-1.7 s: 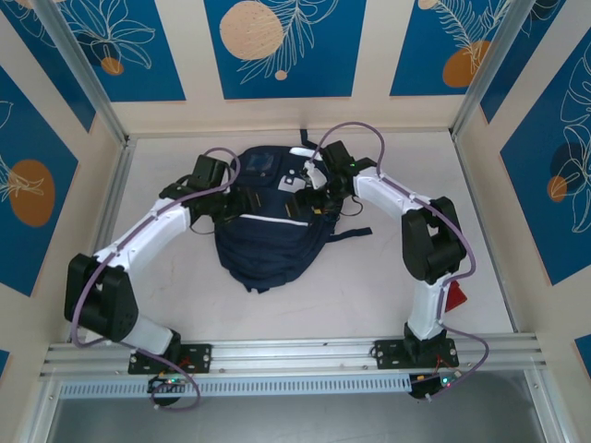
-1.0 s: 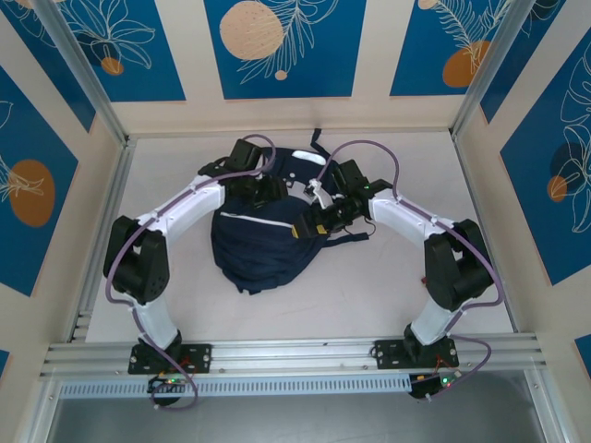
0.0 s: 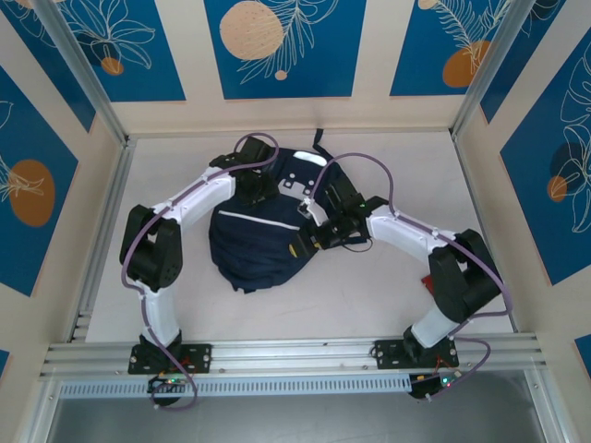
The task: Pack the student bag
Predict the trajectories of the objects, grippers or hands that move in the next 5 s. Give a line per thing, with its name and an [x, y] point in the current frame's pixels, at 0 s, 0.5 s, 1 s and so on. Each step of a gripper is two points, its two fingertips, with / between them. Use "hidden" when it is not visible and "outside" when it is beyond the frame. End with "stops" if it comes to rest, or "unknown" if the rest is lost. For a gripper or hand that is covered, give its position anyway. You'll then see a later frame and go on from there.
navy blue backpack: [273, 216] [273, 216] [273, 216] [280, 216] [287, 215] [293, 213] stops
robot's left gripper: [261, 200]/[273, 195] [261, 200]/[273, 196] [261, 200]/[273, 196] [267, 201]/[278, 196] [293, 200]/[306, 200] [313, 200]/[318, 200] [314, 203]/[315, 202] [313, 204]/[316, 203] [289, 194]/[307, 191] [294, 247]/[314, 245] [310, 250]/[321, 248]
robot's right gripper: [292, 251]/[305, 244] [300, 241]/[309, 237] [303, 242]/[304, 242] [305, 250]/[305, 250] [345, 221]/[345, 221] [344, 223]/[345, 223] [335, 241]/[336, 241] [310, 244]/[311, 244] [328, 228]/[346, 234] [336, 222]/[353, 234] [335, 222]/[350, 234]

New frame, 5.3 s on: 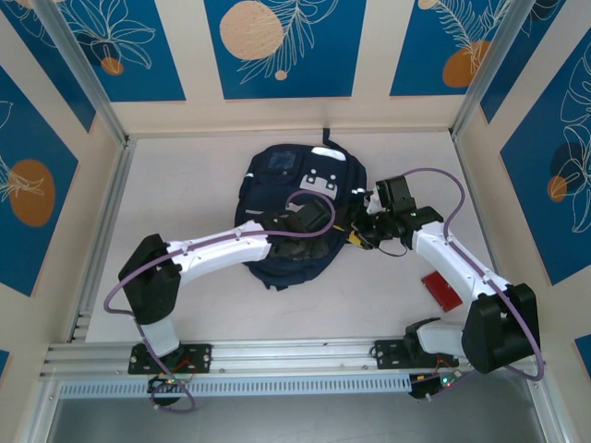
robot's left gripper: [312, 248]/[320, 247] [312, 246]/[312, 246] [302, 248]/[302, 248] [291, 248]/[291, 248] [265, 242]/[265, 242] [235, 241]/[235, 241] [262, 240]/[278, 244] [274, 238]/[288, 243] [280, 238]/[295, 243] [279, 233]/[296, 238] [284, 230]/[290, 232]
robot's right gripper: [333, 223]/[347, 235] [324, 222]/[335, 232] [319, 226]/[327, 232] [318, 226]/[321, 229] [324, 227]/[324, 227] [336, 214]/[337, 215] [327, 212]/[341, 223] [323, 214]/[335, 227] [319, 217]/[332, 231] [318, 217]/[325, 224] [319, 212]/[324, 218]

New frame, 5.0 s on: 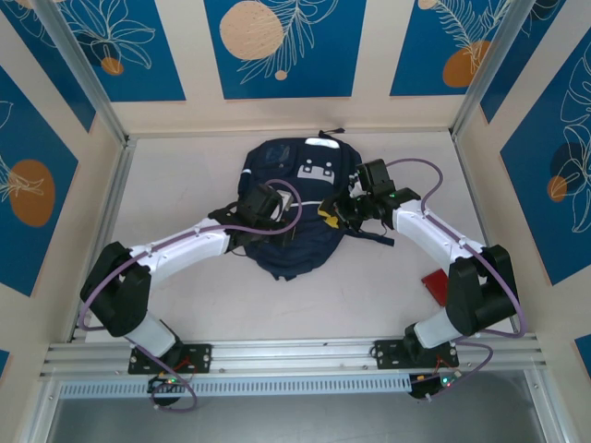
navy blue backpack: [297, 204] [299, 205] [301, 206] [304, 209] [309, 212] [301, 209] [291, 203] stops
red wallet: [443, 292] [443, 292] [443, 292] [443, 292] [443, 292] hidden hidden [443, 292] [443, 292] [439, 288] [404, 272]
robot's left gripper: [283, 230]/[290, 232] [274, 231]/[274, 231] [264, 231]/[264, 231] [302, 246]/[302, 246] [302, 249]/[302, 249] [279, 242]/[279, 242] [251, 226]/[251, 226] [214, 225]/[244, 226] [211, 221]/[246, 222] [213, 222]/[248, 220] [215, 223]/[250, 221]
robot's right gripper: [319, 212]/[324, 218] [325, 216]/[326, 217] [330, 209]/[339, 220] [336, 223]/[346, 240] [331, 230]/[336, 238] [334, 229]/[336, 231] [303, 217]/[310, 223] [339, 209]/[364, 223] [417, 252]/[437, 276] [422, 257]/[438, 283] [374, 241]/[393, 262]

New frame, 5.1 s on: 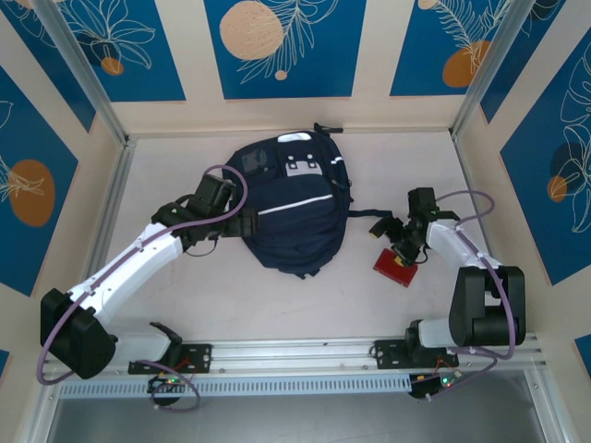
red wallet: [395, 268] [395, 268] [386, 262] [376, 257] [367, 252] [367, 240] [368, 227] [366, 217] [357, 218] [353, 219] [343, 219]
robot's left gripper: [216, 223]/[250, 221] [219, 224]/[253, 222] [223, 222]/[256, 220] [225, 223]/[258, 220] [230, 221]/[263, 219] [260, 209]/[286, 220] [285, 209]/[302, 226] [288, 203]/[294, 210] [290, 211]/[299, 222] [289, 208]/[297, 219] [291, 202]/[292, 204]
robot's right gripper: [375, 236]/[395, 256] [403, 256]/[417, 274] [387, 258]/[396, 268] [384, 261]/[389, 267] [383, 259]/[383, 259] [384, 225]/[384, 226] [382, 222]/[383, 223] [380, 215]/[381, 216] [371, 216]/[371, 217] [368, 217]/[368, 217] [359, 215]/[360, 216]

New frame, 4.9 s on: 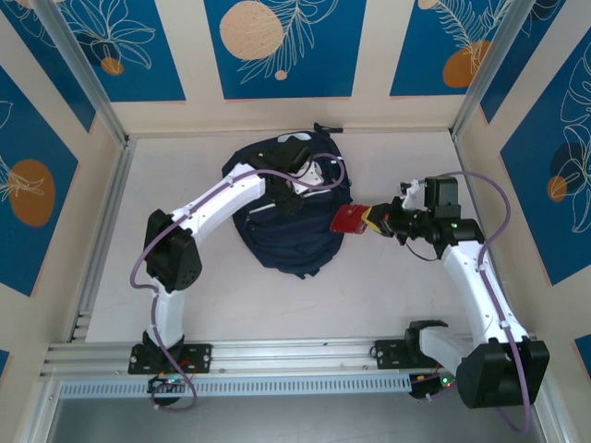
red wallet: [350, 220] [317, 214] [302, 210] [298, 205] [294, 200] [292, 194] hidden hidden hidden hidden hidden
robot's left gripper: [289, 202]/[292, 206] [296, 183]/[296, 183] [297, 181]/[297, 181] [295, 180]/[295, 180] [296, 181]/[296, 181] [297, 181]/[298, 181] [273, 187]/[295, 197] [245, 231]/[262, 237] [255, 233]/[262, 236] [258, 234]/[258, 234] [256, 232]/[256, 232]
robot's right gripper: [364, 217]/[364, 217] [333, 210]/[333, 210] [302, 203]/[303, 204] [304, 197]/[309, 203] [295, 218]/[296, 219] [300, 204]/[302, 205] [332, 221]/[346, 232] [325, 221]/[346, 236] [307, 221]/[329, 234] [292, 219]/[312, 230] [291, 216]/[298, 221]

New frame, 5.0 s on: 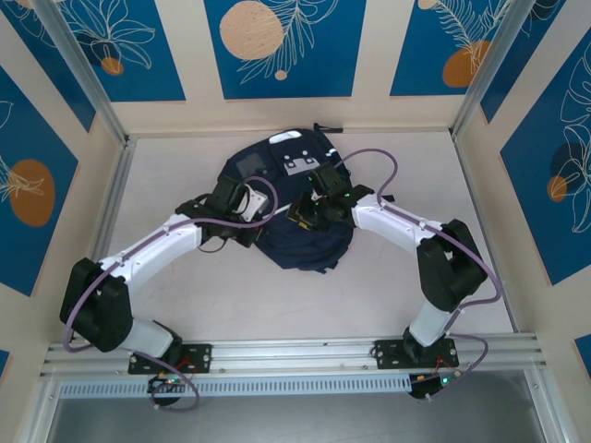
robot's left gripper: [256, 232]/[256, 232] [254, 238]/[261, 241] [254, 238]/[263, 242] [256, 233]/[256, 233] [256, 234]/[256, 234] [262, 243]/[262, 243] [270, 249]/[270, 249] [282, 247]/[288, 250] [244, 226]/[266, 227] [229, 230]/[249, 219] [249, 226]/[261, 216]
robot's right gripper: [291, 216]/[298, 221] [290, 215]/[296, 219] [290, 216]/[295, 219] [291, 216]/[295, 219] [291, 215]/[294, 217] [293, 217]/[295, 219] [292, 218]/[294, 219] [295, 219]/[302, 225] [295, 235]/[309, 239] [281, 245]/[290, 243] [284, 243]/[292, 242]

